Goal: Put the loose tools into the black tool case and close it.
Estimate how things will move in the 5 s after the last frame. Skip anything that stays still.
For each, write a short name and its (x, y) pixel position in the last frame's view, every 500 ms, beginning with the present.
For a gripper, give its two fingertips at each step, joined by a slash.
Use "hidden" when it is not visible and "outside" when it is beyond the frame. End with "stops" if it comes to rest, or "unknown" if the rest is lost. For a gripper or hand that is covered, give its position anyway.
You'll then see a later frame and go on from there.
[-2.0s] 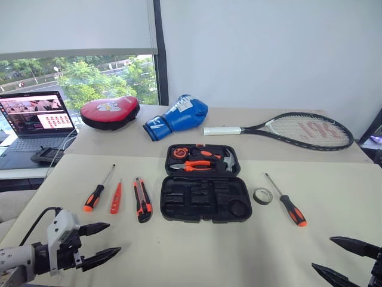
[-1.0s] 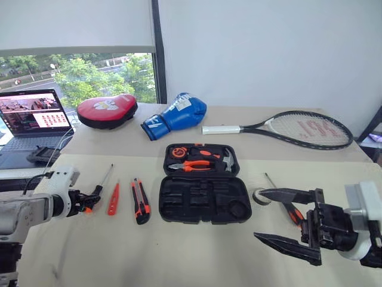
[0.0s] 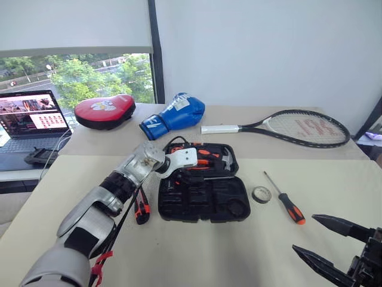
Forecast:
black tool case: (202, 185) (202, 183) (202, 182) (201, 183) (200, 183) (199, 183) (199, 183) (197, 182) (198, 183) (196, 183) (192, 186)
black and orange screwdriver: (192, 179) (190, 179) (188, 178) (187, 179) (186, 179) (184, 180) (185, 180) (183, 179) (184, 180) (181, 180) (178, 182)
black and orange screwdriver: (288, 203) (290, 204) (292, 205) (292, 205) (290, 205) (288, 204) (286, 199) (266, 182) (215, 187) (212, 188) (207, 192)
orange voltage tester pen: hidden hidden (118, 198) (118, 199) (116, 200) (115, 202) (114, 201) (112, 202) (112, 200) (110, 202) (107, 204)
orange and black utility knife: (141, 202) (142, 200) (144, 200) (144, 201) (143, 202) (141, 203) (140, 203) (139, 203) (139, 204) (137, 204) (134, 206)
left gripper: (201, 177)/(201, 181) (195, 168)/(194, 174) (189, 157)/(186, 166) (187, 160)/(188, 168) (186, 168)/(188, 178) (186, 176)/(187, 188) (190, 185)/(191, 216) (174, 176)/(181, 204) (134, 182)/(141, 207) (134, 184)/(141, 213) (134, 182)/(141, 211)
right gripper: (312, 216)/(292, 245) (312, 215)/(293, 245) (312, 212)/(292, 242) (309, 205)/(287, 230) (306, 199)/(283, 217) (303, 192)/(279, 203) (293, 199)/(283, 201) (270, 184)/(263, 187) (218, 185)/(213, 190) (217, 185)/(213, 191) (220, 190)/(214, 196)

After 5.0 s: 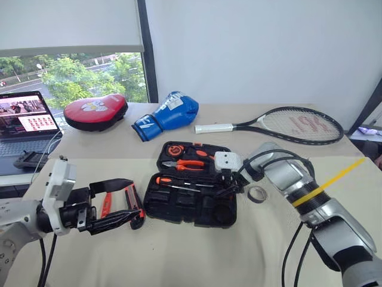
black tool case: (192, 186) (193, 186) (193, 186) (194, 187) (194, 188) (196, 188) (202, 188) (201, 188) (204, 188) stops
black and orange screwdriver: (178, 182) (178, 182) (179, 183) (179, 183) (179, 184) (182, 184) (187, 182) (186, 182) (189, 182) stops
black and orange screwdriver: (207, 192) (207, 192) (207, 193) (208, 194) (207, 195) (211, 196) (215, 196) (215, 196) (218, 196) stops
orange voltage tester pen: (107, 204) (107, 203) (108, 204) (109, 203) (110, 201) (113, 199) (137, 167) (186, 184) (181, 193) stops
orange and black utility knife: (134, 206) (135, 206) (135, 205) (136, 205) (136, 204) (139, 203) (144, 200) (142, 203) (146, 201) stops
roll of electrical tape: (257, 194) (257, 194) hidden hidden (258, 195) (261, 196) (267, 199) (266, 197) (269, 197) stops
left gripper: (134, 182)/(141, 211) (135, 181)/(143, 207) (135, 184)/(143, 210) (133, 186)/(141, 212) (121, 192)/(131, 204) (112, 209)/(119, 206) (129, 175)/(133, 178) (174, 179)/(172, 185) (169, 185)/(167, 192) stops
right gripper: (220, 190)/(214, 196) (202, 175)/(206, 179) (199, 180)/(201, 183) (198, 186)/(200, 190) (212, 182)/(212, 198) (238, 176)/(235, 208) (244, 187)/(235, 220) (264, 194)/(249, 228) (269, 199)/(252, 232) stops

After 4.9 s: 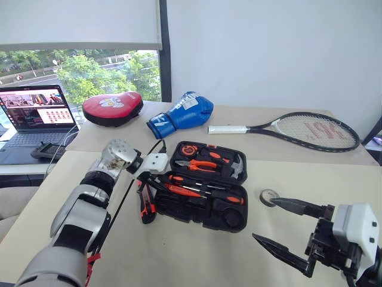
orange and black utility knife: (147, 200) (147, 200) (144, 201) (146, 201) (144, 201) (144, 203) (145, 202) (148, 199) (146, 199) (143, 198) (155, 199)
left gripper: (171, 185)/(169, 192) (172, 185)/(169, 192) (178, 164)/(177, 170) (190, 173)/(189, 177) (193, 178)/(192, 181) (187, 188)/(186, 191) (158, 190)/(159, 194) (148, 193)/(152, 195) (145, 194)/(148, 197) (148, 193)/(152, 195) (157, 195)/(159, 199)
right gripper: (270, 200)/(252, 234) (270, 202)/(252, 236) (274, 202)/(255, 235) (274, 201)/(254, 234) (272, 202)/(253, 235) (272, 203)/(254, 236) (270, 196)/(255, 230) stops

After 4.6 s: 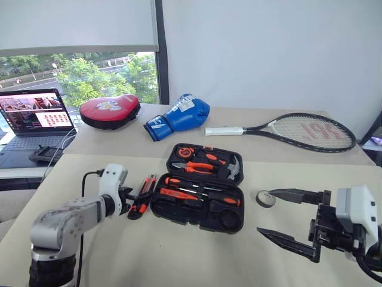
orange and black utility knife: (143, 197) (158, 199) (174, 201) (186, 204) (186, 209) (187, 210) (184, 212) (183, 214) stops
left gripper: (149, 193)/(153, 194) (159, 195)/(161, 200) (169, 198)/(169, 205) (175, 200)/(174, 210) (177, 203)/(175, 214) (184, 195)/(185, 200) (181, 194)/(180, 197) (183, 199)/(181, 202) (176, 189)/(181, 208) (174, 188)/(180, 217) (170, 188)/(178, 216)
right gripper: (268, 191)/(257, 227) (270, 195)/(258, 231) (272, 198)/(259, 234) (276, 201)/(263, 239) (278, 199)/(266, 237) (276, 200)/(264, 238) (273, 199)/(262, 237) (272, 196)/(260, 233) (272, 186)/(257, 207) (269, 192)/(254, 209) (263, 194)/(255, 202)

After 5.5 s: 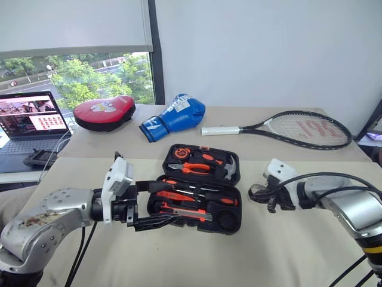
black tool case: (197, 191) (197, 191) (197, 191) (197, 191) (196, 190) (196, 190) (197, 190) (195, 190) (195, 190) (196, 185) (204, 182)
orange voltage tester pen: (175, 196) (175, 196) (175, 196) (175, 196) (175, 196) (175, 196) (176, 196) (174, 196) (173, 196) (175, 194) (182, 202)
orange and black utility knife: (181, 212) (181, 212) (181, 212) (181, 212) (180, 212) (180, 212) (181, 212) (179, 212) (178, 212) (181, 210) (190, 218)
roll of electrical tape: (258, 193) (244, 191) (232, 205) (223, 216) (225, 219) (226, 219) (227, 219) (224, 219) (224, 219) (227, 215) (238, 219)
left gripper: (174, 186)/(181, 216) (174, 184)/(180, 214) (161, 196)/(166, 227) (150, 207)/(153, 237) (145, 204)/(150, 233) (144, 206)/(149, 235) (145, 184)/(153, 205) (163, 163)/(169, 169) (169, 158)/(171, 161) (167, 160)/(167, 163) (165, 161)/(165, 164)
right gripper: (258, 191)/(250, 198) (244, 192)/(235, 199) (233, 205)/(224, 214) (227, 216)/(218, 227) (214, 215)/(212, 225) (212, 213)/(211, 219) (225, 177)/(214, 189) (242, 156)/(228, 174) (232, 170)/(227, 174) (236, 167)/(233, 171) (244, 166)/(241, 169)

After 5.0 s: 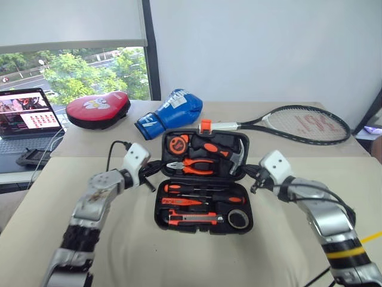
black tool case: (204, 182) (198, 202) (196, 216) (194, 215) (189, 191) (187, 184) (187, 184) (189, 184) (189, 184) (189, 184) (185, 184)
black and orange screwdriver: (187, 189) (183, 196) hidden hidden hidden hidden hidden hidden hidden hidden hidden
black and orange screwdriver: (218, 199) (214, 212) hidden hidden hidden hidden hidden hidden hidden hidden hidden
orange voltage tester pen: (182, 202) (175, 207) hidden hidden hidden hidden hidden hidden hidden hidden hidden
orange and black utility knife: (190, 218) (180, 227) hidden hidden hidden hidden hidden hidden hidden hidden hidden
roll of electrical tape: (238, 219) (228, 236) hidden hidden hidden hidden hidden hidden hidden hidden hidden
left gripper: (165, 161)/(165, 164) (152, 172)/(155, 178) (135, 177)/(140, 185) (129, 196)/(131, 201) (131, 193)/(134, 216) (146, 184)/(152, 210) (167, 184)/(173, 207) (173, 184)/(180, 208) (171, 187)/(178, 212) (171, 188)/(177, 212) (167, 191)/(175, 216)
right gripper: (244, 166)/(241, 169) (253, 193)/(248, 199) (249, 236)/(245, 246) (229, 249)/(227, 254) (230, 197)/(228, 199) (233, 178)/(226, 183) (231, 181)/(218, 191) (223, 191)/(207, 202) (214, 200)/(199, 209) (214, 200)/(203, 207) (211, 197)/(198, 202)

